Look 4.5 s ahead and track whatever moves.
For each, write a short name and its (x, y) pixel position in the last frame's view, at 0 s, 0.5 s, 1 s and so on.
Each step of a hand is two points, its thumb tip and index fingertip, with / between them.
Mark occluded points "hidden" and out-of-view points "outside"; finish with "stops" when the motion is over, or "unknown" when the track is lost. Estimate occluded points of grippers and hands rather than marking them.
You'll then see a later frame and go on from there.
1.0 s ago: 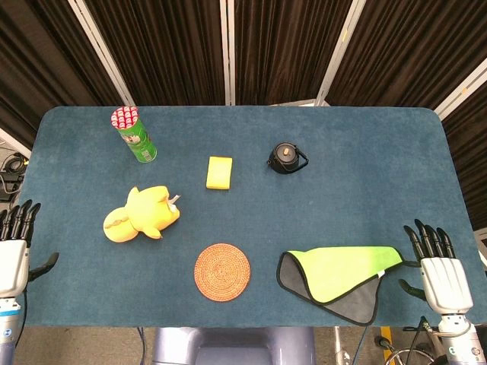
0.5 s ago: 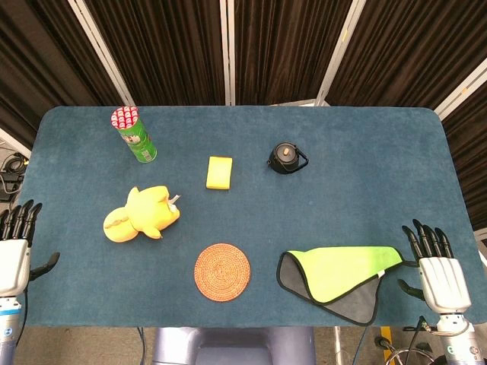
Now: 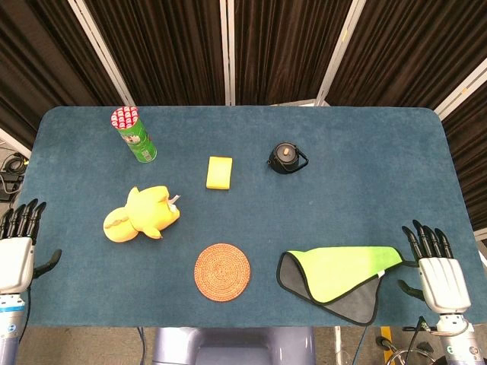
left robot hand: (60, 250)/(45, 202) (70, 229)/(81, 194) (119, 216)/(132, 186) (136, 217)/(148, 189) (150, 218)/(162, 191) (150, 220)/(163, 192) (136, 218)/(147, 189) (155, 218)/(168, 191) (144, 221)/(158, 191) (101, 227)/(110, 194)

